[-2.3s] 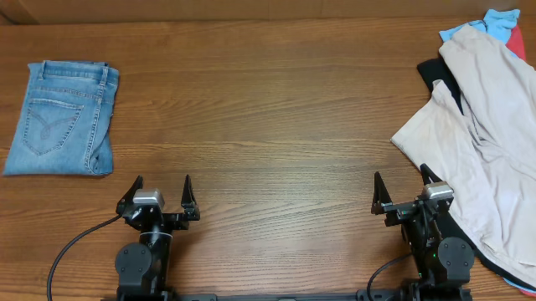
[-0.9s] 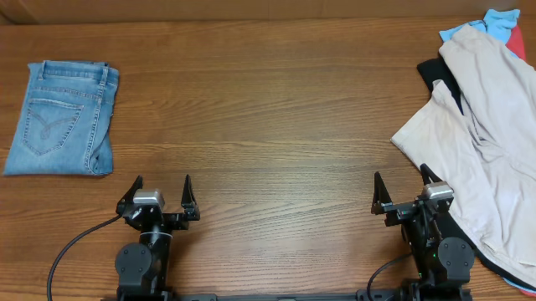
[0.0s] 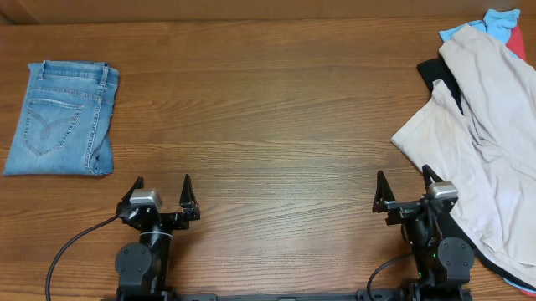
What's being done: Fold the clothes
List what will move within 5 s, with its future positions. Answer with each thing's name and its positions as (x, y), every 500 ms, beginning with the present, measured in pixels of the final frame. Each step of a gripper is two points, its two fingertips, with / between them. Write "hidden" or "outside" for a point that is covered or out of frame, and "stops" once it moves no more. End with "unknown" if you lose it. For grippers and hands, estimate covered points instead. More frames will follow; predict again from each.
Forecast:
beige shorts: (487, 147) (487, 147) (487, 147) (487, 147) (487, 147) (494, 139) (478, 131) (443, 127) (409, 123) (402, 122) (402, 122)
robot's left gripper: (143, 179)/(186, 176) (125, 176)/(171, 169) (134, 164)/(180, 155) (145, 165)/(189, 157) (146, 165)/(189, 157) (146, 161)/(190, 153) (146, 156)/(189, 148) (146, 150)/(189, 142) (179, 140)/(220, 139) (246, 158)/(283, 161) (187, 137)/(222, 125)
robot's right gripper: (380, 172)/(422, 166) (395, 160)/(438, 161) (384, 122)/(425, 131) (383, 146)/(423, 149) (401, 150)/(406, 150) (430, 111)/(430, 111) (359, 50)/(359, 50) (279, 36)/(283, 34) (373, 43)/(424, 45) (407, 96)/(454, 111) (344, 179)/(383, 183)

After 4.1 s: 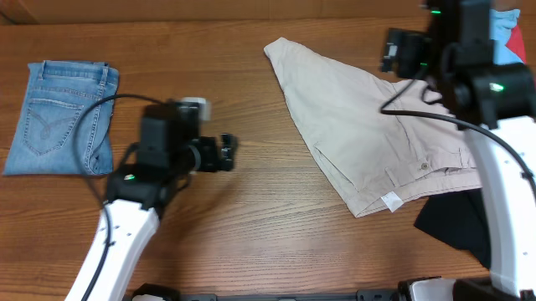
beige shorts: (402, 122) (402, 122) (402, 122) (398, 121) (379, 116) (364, 113) (363, 116) (362, 119) (329, 119) (281, 119) (258, 119)
robot's left gripper: (202, 138)/(241, 141) (239, 154)/(276, 155) (185, 138)/(220, 125) (185, 141)/(220, 128) (184, 141)/(218, 127) (182, 141)/(217, 128) (213, 151)/(248, 144) (251, 172)/(282, 162) (251, 165)/(252, 165) (129, 109)/(161, 84) (210, 181)/(241, 161)
robot's right gripper: (396, 46)/(450, 53) (392, 114)/(437, 127) (336, 187)/(375, 188) (341, 197)/(363, 196) (347, 196)/(348, 196) (254, 153)/(283, 139) (302, 142)/(343, 136) (357, 123)/(401, 131) stops

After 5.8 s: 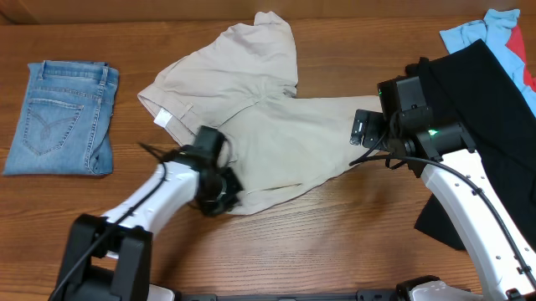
beige shorts: (257, 119) (236, 130) (229, 142) (219, 152) (219, 152) (219, 152) (223, 157) (227, 162) stops
robot's left gripper: (240, 202)/(240, 202) (150, 183)/(150, 183) (132, 207)/(132, 207) (117, 213)/(117, 213) (118, 209)/(119, 209) (118, 209)/(119, 209) stops
robot's right gripper: (359, 127)/(403, 134) (351, 135)/(393, 141) (317, 112)/(354, 111) (302, 106)/(334, 102) (268, 105)/(296, 95) (261, 102)/(287, 98) (265, 104)/(265, 104) (264, 81)/(275, 78) (310, 104)/(334, 102) (287, 111)/(312, 103) (310, 98)/(310, 98)

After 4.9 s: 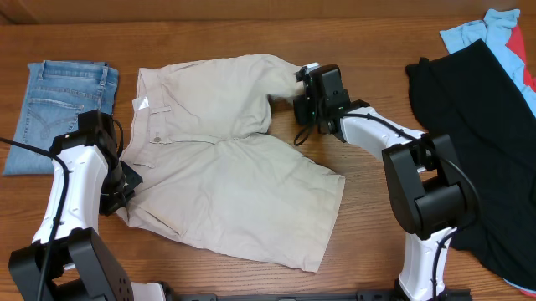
beige shorts: (229, 164) (234, 163) (237, 163) (237, 163) (237, 163) (237, 164) (237, 165) (237, 166) (237, 166) (250, 167) (275, 170)
robot's left gripper: (120, 206)/(121, 205) (121, 205)/(121, 204) (120, 205)/(121, 204) (120, 205)/(121, 204) (121, 204)/(122, 204) (121, 204)/(122, 203) (121, 203)/(122, 202) (109, 208)/(132, 187) (109, 207)/(133, 187) (110, 207)/(133, 187) (118, 172)/(141, 156)
robot's right gripper: (299, 102)/(304, 101) (336, 59)/(338, 57) (361, 107)/(395, 97) (320, 131)/(347, 122) (297, 113)/(319, 103) (324, 126)/(324, 126) (346, 136)/(360, 132) (337, 141)/(357, 138) (330, 145)/(348, 145) (343, 156)/(344, 156) (394, 158)/(394, 158)

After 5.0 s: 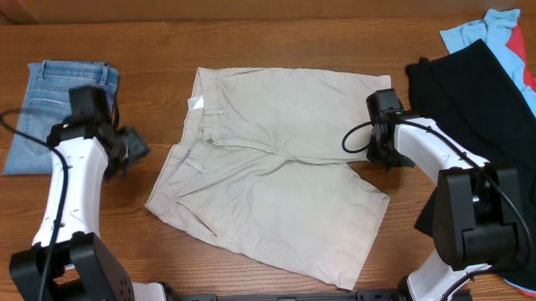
robot's left gripper: (120, 163)/(142, 148) (179, 96)/(187, 95) (200, 94)/(217, 94) (200, 88)/(218, 86) (197, 86)/(215, 82) (210, 71)/(219, 68) (211, 82)/(220, 78) (205, 87)/(217, 83) (206, 86)/(218, 83) (219, 74)/(225, 73) (223, 75)/(223, 75)
robot's right gripper: (393, 158)/(394, 158) (391, 130)/(411, 136) (387, 125)/(409, 132) (375, 124)/(396, 130) (363, 124)/(383, 129) (363, 119)/(381, 123) (357, 133)/(374, 137) stops

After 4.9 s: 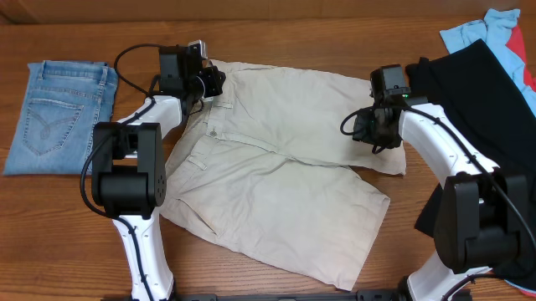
beige shorts: (281, 169) (272, 161) (259, 146) (258, 146) (258, 146) (258, 146) (258, 146) (258, 146) (258, 146) (258, 146) (257, 151)
robot's left gripper: (223, 75)/(224, 75) (202, 67)/(202, 67) (173, 64)/(176, 62) (144, 113)/(178, 97) (126, 169)/(165, 147) (143, 208)/(176, 180) (158, 211)/(188, 184) (145, 223)/(173, 193) (146, 213)/(168, 184) (158, 204)/(158, 203) (156, 215)/(156, 215)
robot's right gripper: (357, 134)/(374, 138) (363, 136)/(381, 140) (362, 139)/(382, 143) (360, 123)/(397, 132) (361, 138)/(401, 152) (333, 211)/(374, 220) (318, 255)/(358, 265) (318, 257)/(358, 268) (318, 256)/(358, 267) (319, 255)/(359, 267) (320, 252)/(359, 264)

